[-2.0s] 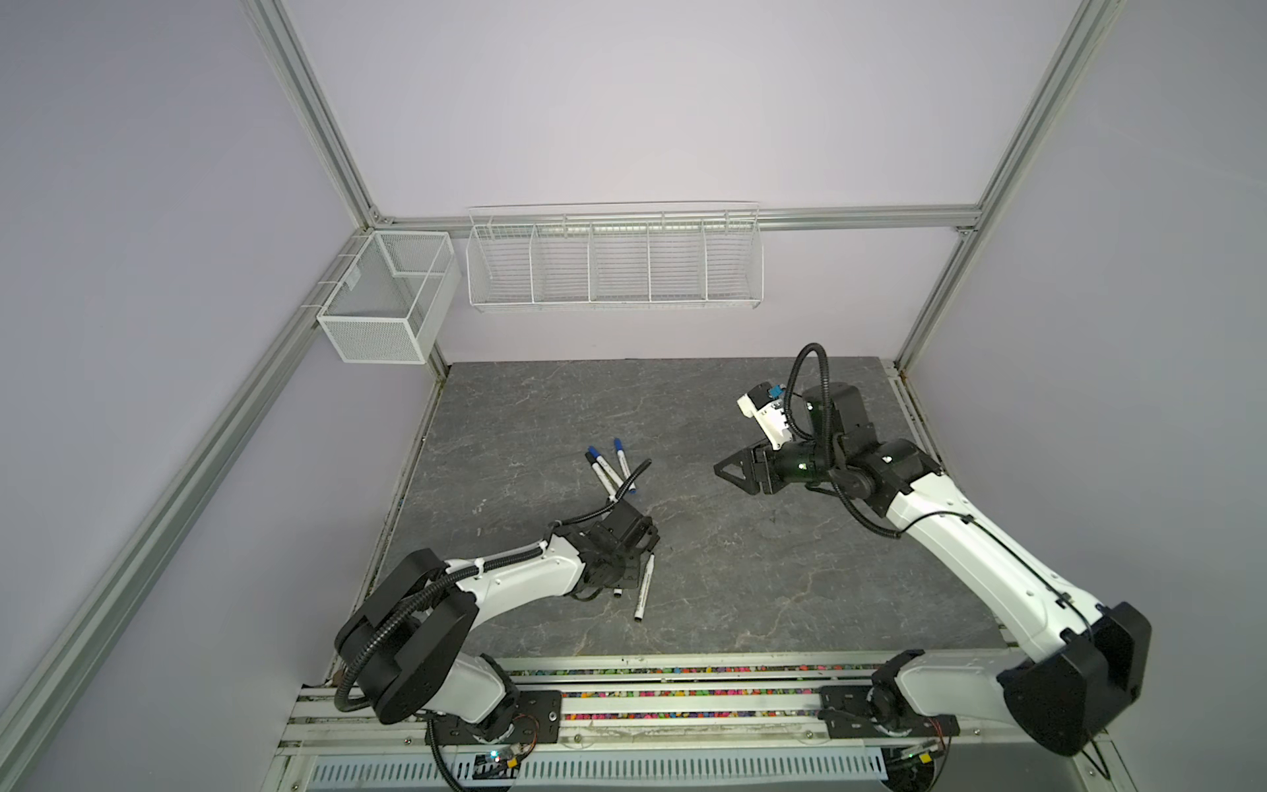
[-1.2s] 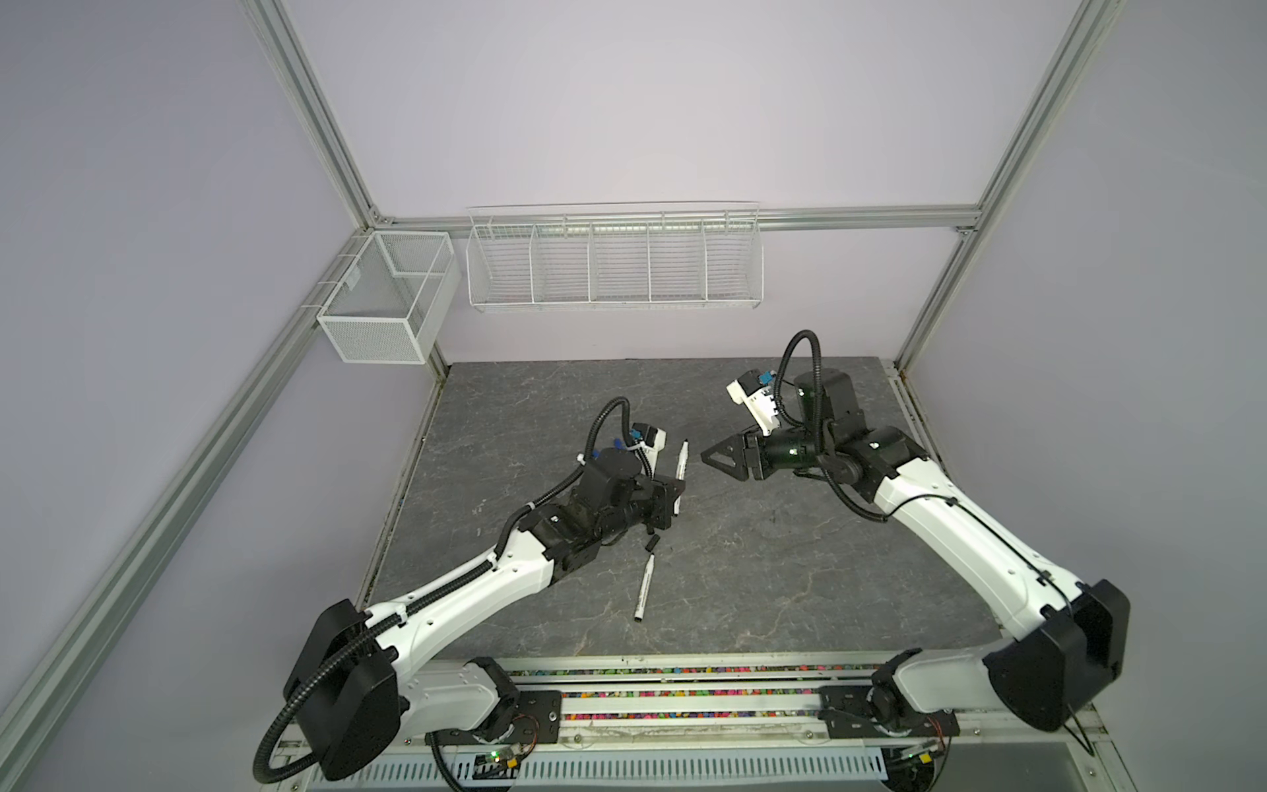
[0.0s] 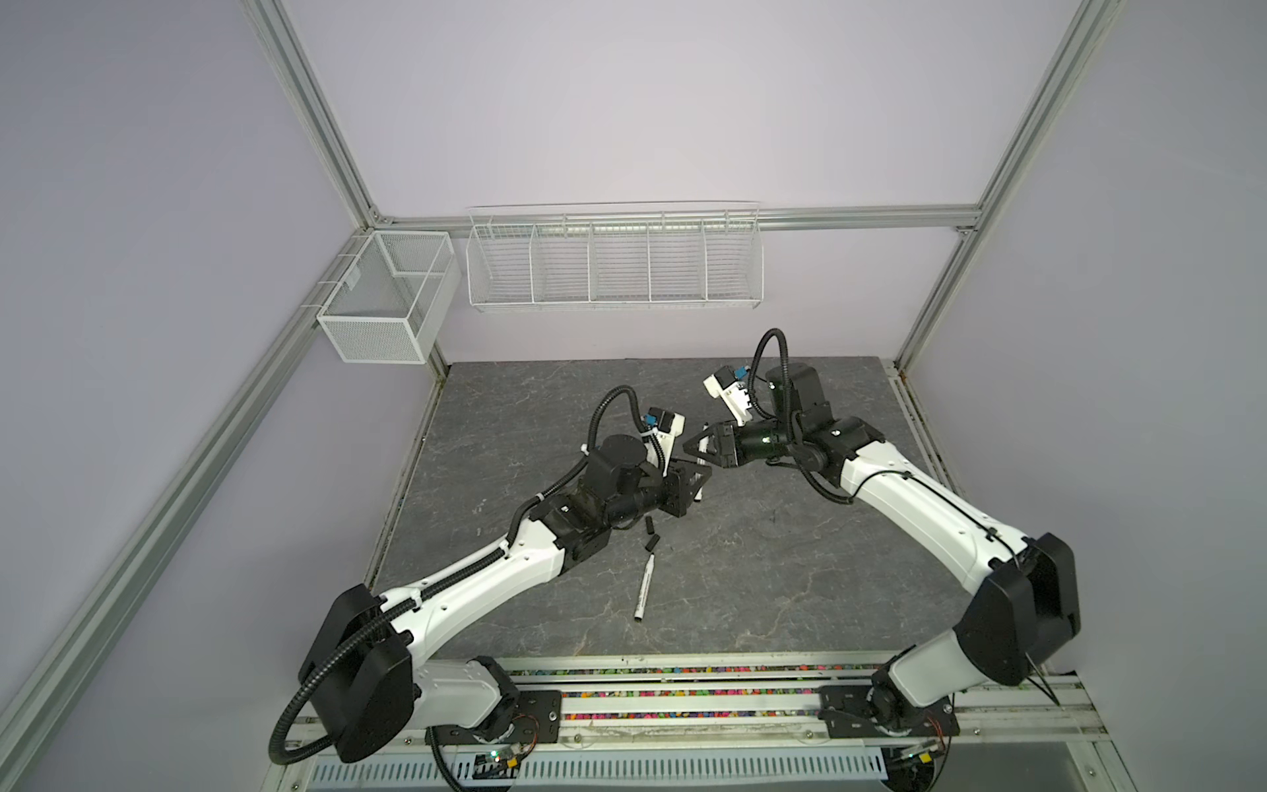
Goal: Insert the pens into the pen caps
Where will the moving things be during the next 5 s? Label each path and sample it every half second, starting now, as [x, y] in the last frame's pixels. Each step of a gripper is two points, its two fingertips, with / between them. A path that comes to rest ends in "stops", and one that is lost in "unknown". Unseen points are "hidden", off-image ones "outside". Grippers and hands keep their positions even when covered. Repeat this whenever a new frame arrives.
white pen: [703, 469] [702, 467] [667, 460] [600, 462] [571, 477] [563, 486] [584, 487] [645, 488] [688, 488] stops
black pen cap: [649, 525] [649, 525] [649, 525] [649, 525] [649, 525] [649, 525] [674, 488] [702, 438] stops
left gripper: [703, 469]/[709, 475] [703, 468]/[710, 474] [667, 465]/[677, 469] [599, 471]/[612, 471] [571, 487]/[585, 485] [562, 496]/[576, 494] [583, 497]/[596, 496] [646, 498]/[657, 501] [690, 499]/[700, 505] stops
right gripper: [685, 444]/[689, 451] [687, 442]/[691, 450] [686, 449]/[690, 456] [661, 493]/[669, 500] [639, 524]/[653, 531] [640, 525]/[652, 530] [669, 486]/[677, 491] [698, 429]/[703, 435] stops

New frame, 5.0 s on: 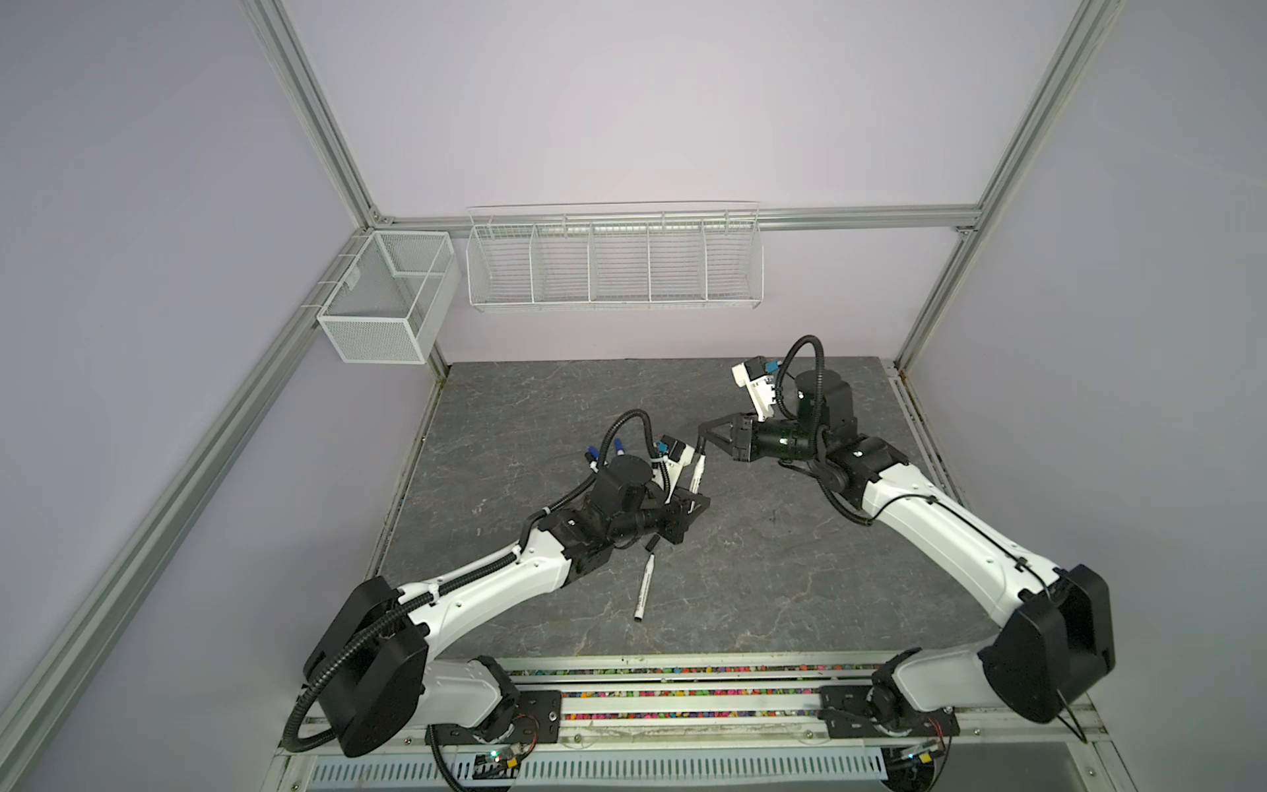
white pen: [693, 485] [694, 486] [695, 487] [697, 487] [699, 485] [694, 476] [692, 469] [698, 470] [703, 471] [707, 467] [709, 457]
left gripper: [697, 497]/[707, 503] [697, 498]/[707, 504] [697, 499]/[707, 505] [699, 497]/[711, 503] [703, 493]/[713, 499] [699, 478]/[711, 484] [698, 466]/[710, 472] [704, 468]/[716, 474] [709, 470]/[721, 476] stops

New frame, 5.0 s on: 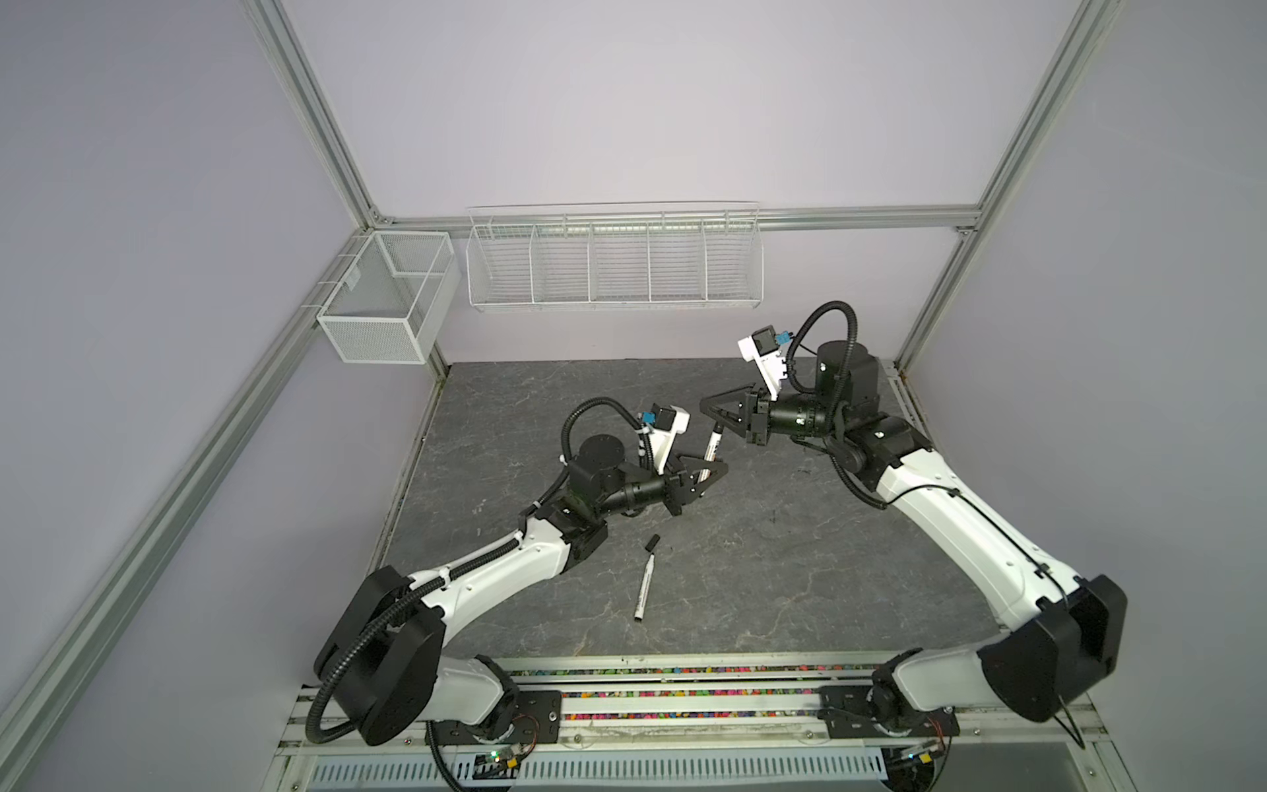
white pen: [709, 457] [706, 451] [706, 459] [701, 461] [696, 452] [667, 460] hidden hidden hidden [639, 479] [639, 479]
black pen cap: [719, 424] [723, 423] [715, 427] [707, 426] [705, 418] [668, 427] hidden hidden hidden [631, 455] [631, 455]
left gripper: [717, 463]/[725, 469] [709, 452]/[716, 459] [711, 457]/[719, 463] [709, 456]/[717, 462] [696, 454]/[704, 460] [664, 457]/[675, 459] [649, 467]/[660, 469] [640, 474]/[654, 476] [641, 498]/[662, 501] [643, 555]/[666, 559] [641, 589]/[659, 593]
right gripper: [701, 402]/[705, 410] [708, 402]/[712, 409] [697, 406]/[701, 414] [687, 408]/[691, 416] [690, 434]/[694, 442] [718, 441]/[722, 447] [724, 448]/[727, 454] stops

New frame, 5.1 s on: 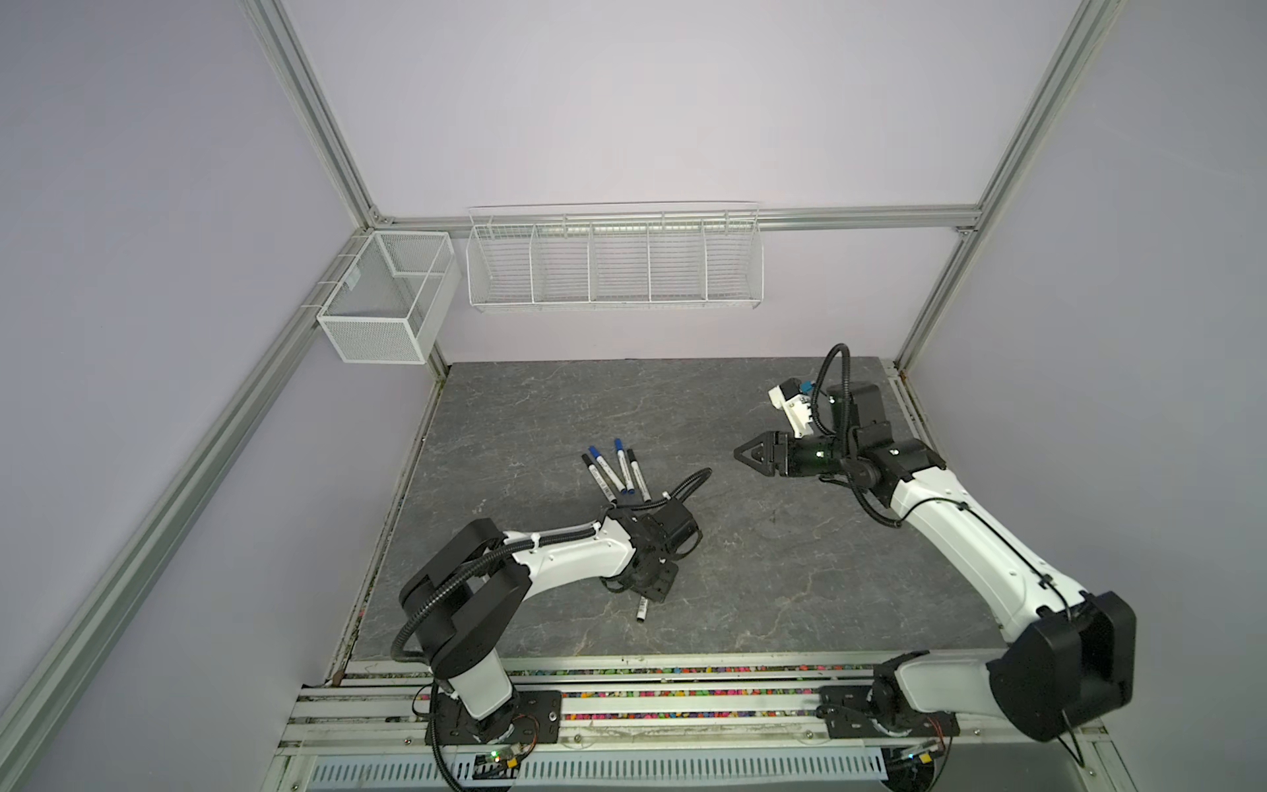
white pen: [649, 586] [653, 574] [703, 491] [716, 485] [725, 477] [726, 468] [658, 462] [582, 458] [555, 464] stops
left gripper: [643, 590]/[657, 594] [645, 578]/[657, 582] [701, 481]/[709, 487] [716, 474]/[724, 480] [725, 467]/[732, 473] [730, 466]/[739, 473] [658, 458]/[670, 461] [582, 464]/[596, 463] [555, 474]/[569, 472] stops
right gripper: [732, 451]/[737, 457] [734, 449]/[737, 455] [709, 449]/[713, 455] [705, 445]/[709, 453] [707, 445]/[711, 453] [710, 440]/[714, 448] [704, 450]/[708, 456] [655, 537]/[667, 552] [637, 544]/[648, 556] stops

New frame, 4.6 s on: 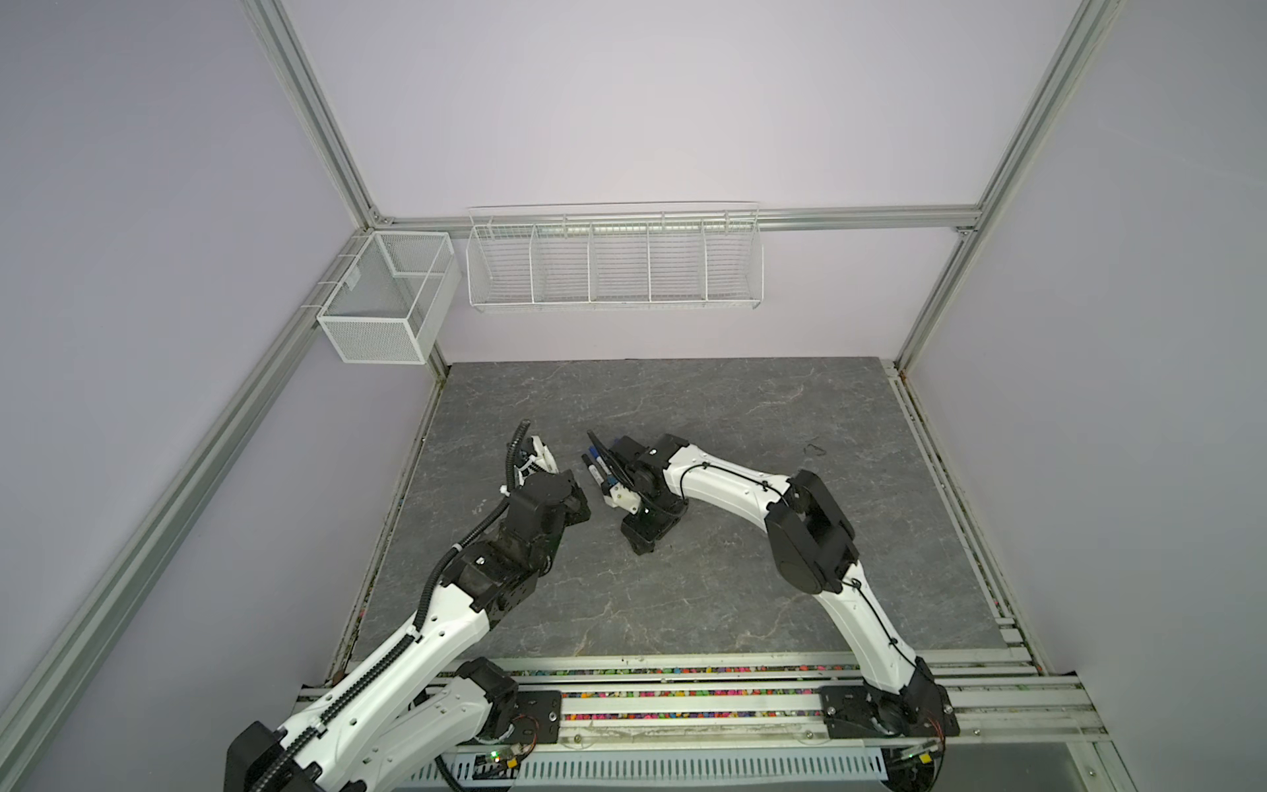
white pen: [544, 469] [556, 468] [568, 468] [602, 473] [653, 481] [668, 483] stops
black pen cap: [653, 543] hidden hidden hidden [687, 436] stops
left gripper: [544, 479]/[558, 477] [556, 478]/[570, 476] [568, 478]/[581, 476] [603, 479]/[616, 479] [655, 482]/[667, 484] [671, 483]/[683, 487] [675, 483]/[686, 487] [675, 483]/[687, 487] [675, 483]/[687, 487] [679, 481]/[691, 485] [684, 474]/[696, 478]
right gripper: [636, 548]/[647, 552] [643, 543]/[654, 547] [650, 537]/[661, 543] [664, 502]/[672, 508] [681, 448]/[686, 454] [679, 438]/[683, 444] stops

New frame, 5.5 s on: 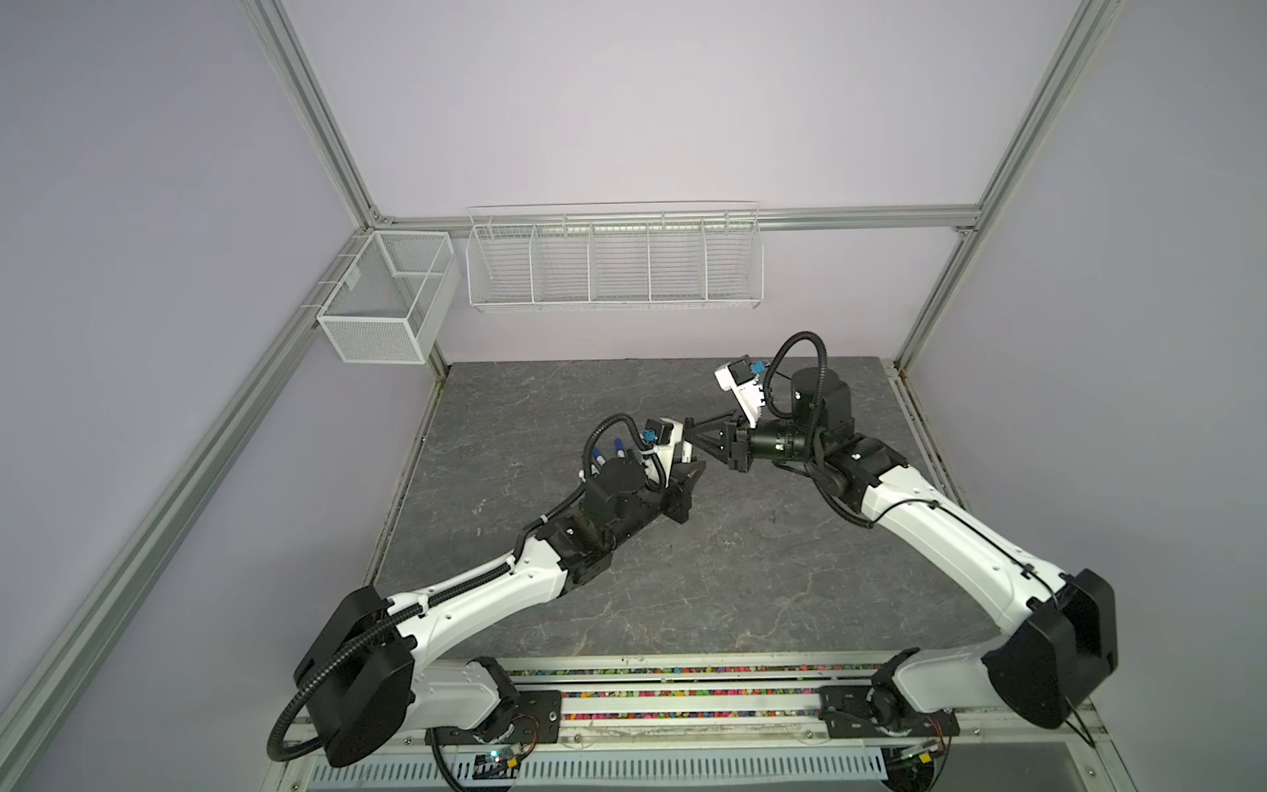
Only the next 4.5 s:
white pen: [685, 469] [689, 468] [691, 467] [701, 478] [709, 485] [709, 485] [711, 485] [711, 485] [713, 479] [703, 459]
black pen cap: [689, 430] [695, 427] [697, 426] [710, 441] [719, 449] [719, 450] [719, 452] [721, 453] [723, 445] [713, 426]
left gripper: [691, 463]/[703, 467] [696, 459]/[708, 463] [697, 461]/[709, 465] [709, 467]/[721, 471] [715, 473]/[726, 477] [715, 473]/[727, 477] [717, 474]/[729, 478] [719, 475]/[731, 479] [721, 467]/[732, 471] [711, 447]/[723, 451]
right gripper: [685, 430]/[689, 436] [691, 428]/[694, 438] [700, 424]/[694, 442] [723, 412]/[713, 428] [708, 421]/[706, 431] [701, 428]/[703, 436] [698, 434]/[699, 442] [691, 436]/[693, 444] [693, 424]/[695, 432] [681, 406]/[685, 414]

